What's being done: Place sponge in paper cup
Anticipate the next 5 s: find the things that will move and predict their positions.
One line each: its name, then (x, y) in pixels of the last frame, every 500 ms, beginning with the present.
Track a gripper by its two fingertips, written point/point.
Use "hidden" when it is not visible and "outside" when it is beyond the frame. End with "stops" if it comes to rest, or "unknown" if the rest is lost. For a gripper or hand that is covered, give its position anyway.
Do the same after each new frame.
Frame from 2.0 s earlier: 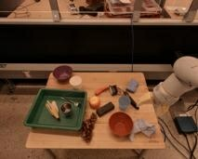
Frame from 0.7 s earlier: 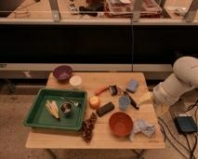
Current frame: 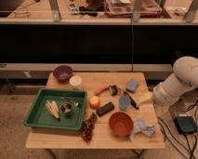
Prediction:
robot's right gripper: (156, 114)/(137, 105) (156, 114)/(137, 105) (156, 114)/(137, 105) (151, 104)/(133, 95) (147, 86)/(131, 79) (147, 83)/(131, 76) (147, 82)/(131, 75) (142, 81)/(129, 74) (142, 82)/(128, 75) (139, 84)/(126, 78) (138, 86)/(124, 81)

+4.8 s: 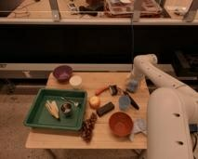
blue sponge: (132, 86) (132, 86) (132, 86) (133, 82) (134, 78) (124, 76) (114, 74) (104, 71) (95, 72) (89, 75) (85, 77)
robot's right gripper: (138, 85)/(125, 80) (137, 87)/(124, 82) (135, 88)/(125, 84) (131, 85)/(129, 84) (131, 77)/(130, 76) (124, 67)/(123, 67) (114, 70)/(113, 70) (100, 70)/(99, 70) (90, 71)/(89, 71) (83, 75)/(82, 75) (78, 77)/(77, 77)

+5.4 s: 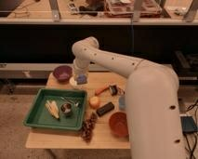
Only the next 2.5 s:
blue sponge: (82, 79) (82, 78) (80, 79) (79, 79) (78, 79) (77, 80)
robot's right gripper: (78, 78)/(76, 78) (77, 77)/(76, 77) (75, 78)/(74, 78) (74, 77)/(73, 77) (74, 77)/(72, 78) (79, 79)/(67, 80)

